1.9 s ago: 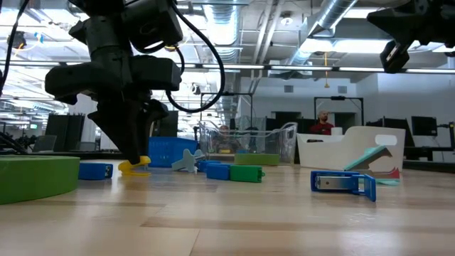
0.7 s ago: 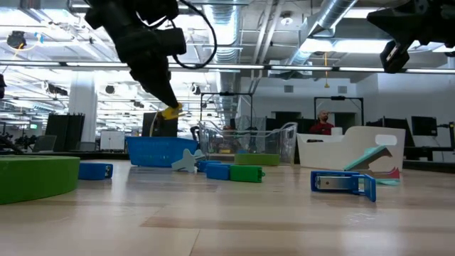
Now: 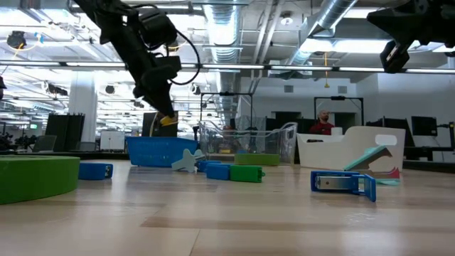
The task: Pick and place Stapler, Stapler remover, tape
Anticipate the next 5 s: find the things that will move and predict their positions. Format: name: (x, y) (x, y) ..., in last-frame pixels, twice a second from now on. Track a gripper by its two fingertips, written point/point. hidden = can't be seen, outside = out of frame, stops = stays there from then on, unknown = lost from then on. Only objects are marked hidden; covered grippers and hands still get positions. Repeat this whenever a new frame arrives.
robot's left gripper: (171, 118)/(173, 117) (168, 126)/(170, 126) (168, 139)/(170, 139) (169, 138)/(172, 138) (172, 127)/(177, 126) (178, 86)/(181, 82) (178, 74)/(179, 69) (172, 56)/(163, 44) (135, 47)/(114, 28) (115, 63)/(84, 37) (109, 91)/(78, 73)
robot's right gripper: (368, 19)/(368, 19) (368, 19)/(368, 19) (368, 19)/(368, 19) (368, 19)/(368, 19) (368, 19)/(368, 19) (364, 23)/(364, 23) (354, 41)/(354, 41) (355, 41)/(355, 41) (354, 41)/(354, 41) (355, 44)/(355, 44) (355, 48)/(355, 48)

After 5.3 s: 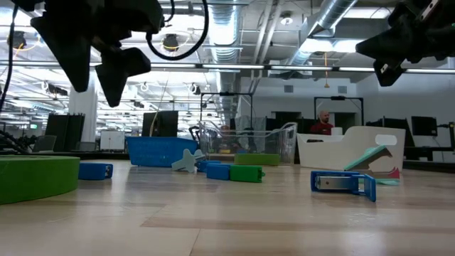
blue mini stapler: (95, 171) (95, 171) (95, 171) (95, 171) (95, 171) (95, 171) (94, 171) (92, 171) (93, 168) (105, 151) (117, 135)
robot's left gripper: (111, 105)/(82, 90) (110, 128)/(79, 119) (105, 153)/(72, 150) (122, 154)/(93, 152) (120, 164)/(91, 163) (118, 164)/(89, 166) (104, 166)/(74, 165) (106, 167)/(78, 169) (95, 175)/(71, 178) (90, 176)/(73, 178) (96, 165)/(83, 165)

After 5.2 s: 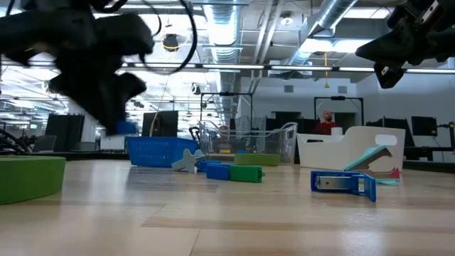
robot's left gripper: (124, 135)/(115, 133) (171, 105)/(171, 103) (169, 114)/(172, 113) (166, 114)/(173, 113) (180, 107)/(183, 101) (184, 85)/(176, 76) (192, 105)/(184, 101) (194, 129)/(185, 132) (194, 143)/(183, 147) stops

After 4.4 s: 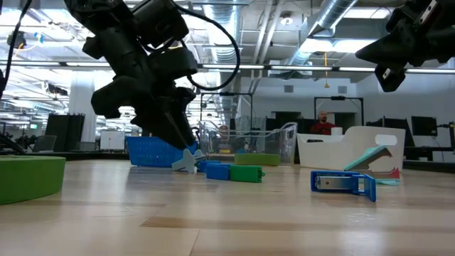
pale grey-blue staple remover: (187, 161) (187, 161) (187, 161) (187, 161) (187, 161) (187, 161) (186, 162) (186, 162) (187, 162) (190, 150) (198, 122)
robot's left gripper: (192, 145)/(184, 148) (192, 145)/(185, 148) (206, 131)/(199, 134) (200, 136)/(191, 139) (188, 148)/(177, 152) (191, 156)/(182, 160) (190, 158)/(184, 160) (189, 158)/(186, 159) (189, 157)/(189, 157) (194, 139)/(193, 139) (200, 111)/(200, 111)

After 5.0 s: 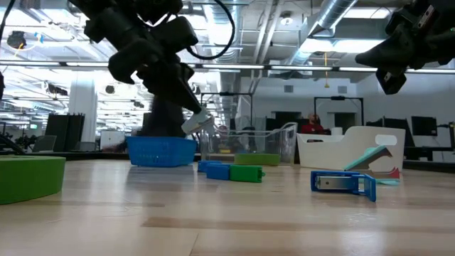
pale grey-blue staple remover: (198, 122) (200, 123) (214, 106) (217, 103) (220, 97) (217, 88) (224, 70) (238, 46) (263, 39) (289, 41) (314, 57)
robot's left gripper: (200, 111)/(200, 111) (203, 112)/(203, 112) (219, 94)/(219, 94) (218, 94)/(219, 94) (219, 92)/(219, 92) (213, 83)/(213, 83) (226, 55)/(226, 54) (235, 35)/(235, 35) (265, 27)/(265, 27) (283, 34)/(283, 33) (319, 44)/(319, 44)
robot's right gripper: (356, 61)/(356, 61) (356, 61)/(356, 61) (356, 61)/(356, 61) (356, 61)/(356, 61) (356, 61)/(356, 61) (356, 61)/(356, 61) (356, 61)/(356, 61) (354, 60)/(354, 60) (354, 34)/(354, 34) (372, 9)/(372, 9) (372, 9)/(372, 9)

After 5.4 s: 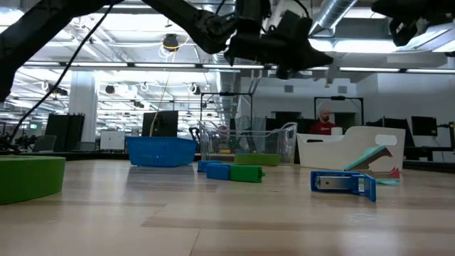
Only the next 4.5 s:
pale grey-blue staple remover: (333, 72) (329, 96) hidden hidden hidden hidden hidden hidden hidden hidden
robot's left gripper: (332, 59)/(332, 59) (326, 96)/(326, 96) (325, 100)/(329, 99) (310, 94)/(319, 90) (282, 75)/(290, 68) (238, 84)/(240, 76) (218, 116)/(215, 112) (214, 151)/(216, 150) (212, 160)/(214, 160) (211, 163)/(212, 163)
robot's right gripper: (372, 9)/(372, 9) (373, 15)/(373, 15) (373, 15)/(373, 15) (373, 16)/(373, 16) stops

